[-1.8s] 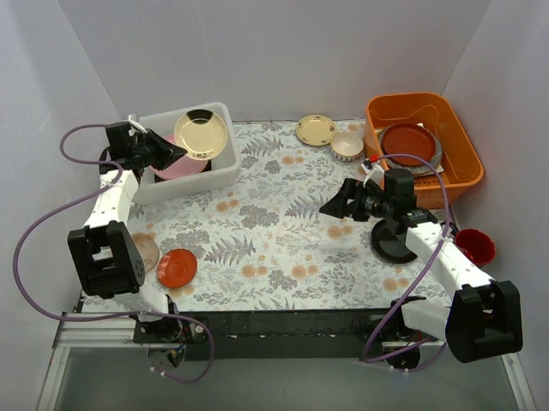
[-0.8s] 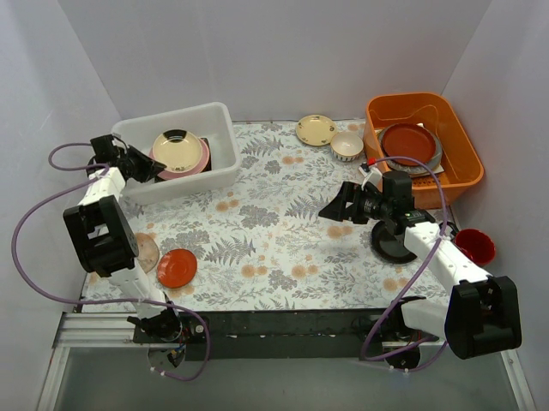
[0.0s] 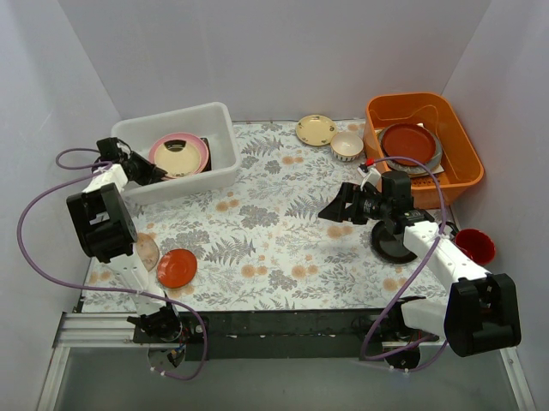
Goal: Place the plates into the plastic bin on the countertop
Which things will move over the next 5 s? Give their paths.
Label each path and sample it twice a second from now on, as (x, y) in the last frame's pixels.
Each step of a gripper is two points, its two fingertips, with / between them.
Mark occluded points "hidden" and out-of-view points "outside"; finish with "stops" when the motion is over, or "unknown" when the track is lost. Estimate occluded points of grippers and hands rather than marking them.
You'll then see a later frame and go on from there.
robot's left gripper: (164, 174)/(165, 172) (161, 176)/(167, 164) (149, 166)/(159, 149) (182, 135)/(195, 120) (267, 192)/(282, 183) (301, 227)/(318, 221) (330, 237)/(347, 231) (349, 238)/(365, 232) (365, 243)/(381, 238) (370, 242)/(381, 238) (374, 243)/(379, 241)
robot's right gripper: (319, 214)/(335, 215) (319, 214)/(336, 216) (319, 214)/(335, 216) (319, 212)/(335, 214) (322, 203)/(339, 204) (326, 187)/(343, 187) (331, 183)/(348, 182) (335, 180)/(351, 180) (336, 180)/(353, 179) (339, 177)/(355, 176) (340, 176)/(356, 176)

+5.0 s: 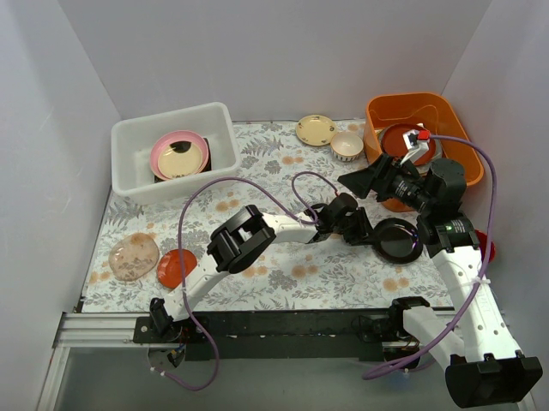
black plate: (397, 241) (399, 241) (390, 245) (360, 226) (310, 171) (247, 145) (195, 132) (181, 137) (177, 146) (177, 154) (178, 158)
robot's left gripper: (374, 243)/(379, 241) (375, 244)/(377, 243) (367, 245)/(369, 245) (335, 231)/(337, 230) (288, 177)/(289, 176) (225, 159)/(226, 157) (177, 145)/(178, 143) (167, 153)/(167, 151) (164, 164)/(165, 162) (163, 169)/(164, 168) (164, 170)/(165, 168)
robot's right gripper: (340, 176)/(356, 176) (340, 176)/(356, 176) (340, 176)/(356, 176) (340, 176)/(356, 176) (339, 179)/(355, 179) (334, 190)/(349, 191) (328, 206)/(345, 208) (319, 215)/(336, 217) (316, 219)/(333, 220) stops

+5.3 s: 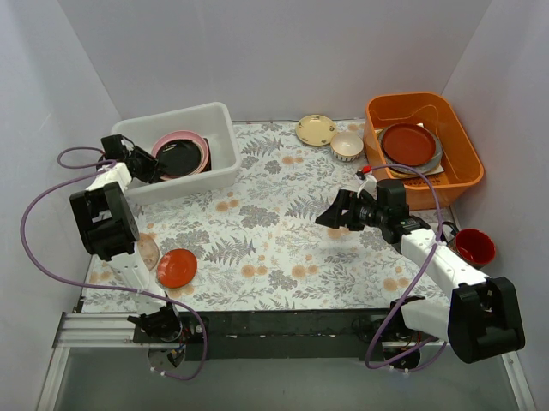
robot's left gripper: (163, 172)/(167, 165) (160, 173)/(167, 159) (142, 167)/(156, 143) (145, 121)/(155, 103) (183, 118)/(195, 105) (258, 128)/(277, 117) (285, 148)/(304, 133) (267, 135)/(287, 119) (197, 96)/(216, 76) (195, 125)/(216, 106) (193, 137)/(214, 118)
robot's right gripper: (316, 220)/(333, 221) (316, 220)/(332, 222) (316, 220)/(332, 222) (315, 207)/(333, 208) (314, 185)/(332, 189) (316, 176)/(335, 181) (320, 174)/(340, 179) (313, 155)/(336, 158) (287, 146)/(311, 139) (295, 159)/(313, 143) (297, 153)/(312, 136)

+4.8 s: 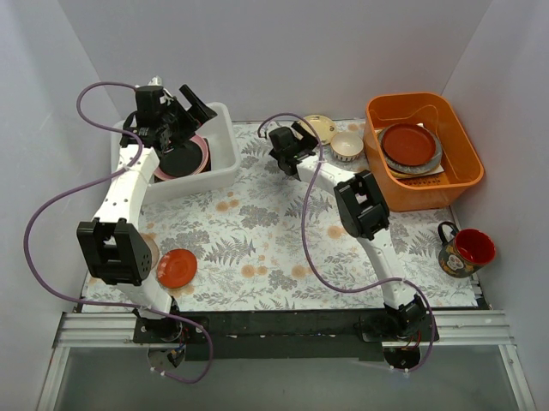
cream plate with small floral marks: (316, 130) (316, 130) (316, 130) (316, 130) (321, 128) (325, 127) (313, 132) (294, 157) (292, 189) (287, 213) (285, 216)
robot's left gripper: (194, 132)/(215, 113) (192, 138)/(213, 119) (190, 140)/(211, 120) (189, 142)/(210, 122) (191, 144)/(212, 125) (192, 145)/(213, 126) (192, 146)/(213, 126) (190, 145)/(211, 125) (190, 154)/(211, 135) (190, 166)/(211, 148) (194, 179)/(215, 162)
robot's right gripper: (299, 157)/(314, 139) (300, 152)/(315, 136) (307, 145)/(318, 136) (307, 145)/(313, 140) (310, 144)/(312, 142) (312, 143)/(312, 143) (299, 148)/(300, 147) (281, 173)/(281, 172) (282, 207)/(283, 207) (276, 237)/(276, 235) (274, 246)/(280, 234)

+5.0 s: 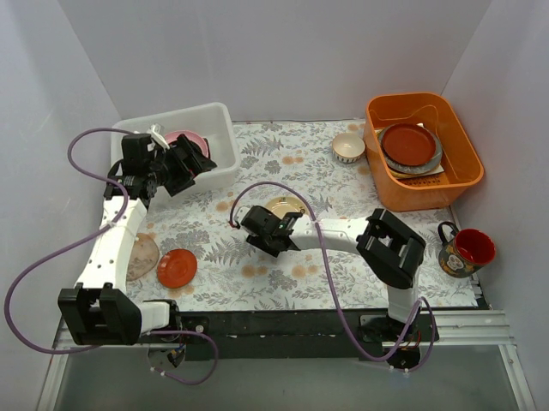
cream plate with small floral marks: (285, 217) (285, 217) (285, 218) (285, 218) (286, 217) (290, 217) (292, 210) (290, 186) (265, 159) (231, 152) (198, 146)
robot's left gripper: (195, 181)/(216, 164) (218, 211)/(237, 196) (241, 233)/(258, 219) (251, 230)/(264, 219) (265, 222)/(269, 218) (273, 224)/(275, 223) (272, 216)/(274, 215) (269, 193)/(270, 193) (242, 165)/(243, 164) (199, 156)/(201, 155) (180, 155)/(181, 153)
robot's right gripper: (273, 247)/(279, 235) (287, 223)/(299, 214) (306, 227)/(317, 224) (305, 223)/(312, 223) (303, 218)/(307, 219) (305, 218)/(307, 218) (300, 211)/(308, 212) (299, 202)/(309, 202) (298, 182)/(307, 180) (299, 185)/(309, 183) (300, 193)/(309, 191)

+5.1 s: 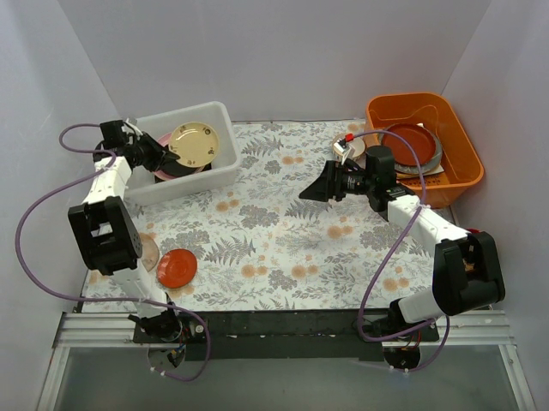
cream plate with small floral marks: (193, 145) (186, 151) (181, 156) stops
robot's left gripper: (178, 158)/(179, 156) (172, 165)/(173, 164) (163, 170)/(164, 168) (160, 173)/(167, 161) (150, 170)/(160, 156) (134, 159)/(149, 141) (140, 210)/(155, 187) (154, 249)/(164, 222) (155, 256)/(166, 229) (158, 253)/(169, 227) (150, 236)/(162, 209)
robot's right gripper: (300, 194)/(309, 193) (300, 197)/(309, 195) (299, 200)/(309, 198) (299, 204)/(308, 201) (298, 205)/(308, 203) (291, 212)/(300, 209) (277, 224)/(286, 219) (269, 230)/(278, 225) (254, 241)/(264, 235) (221, 264)/(232, 260) (194, 256)/(205, 252)

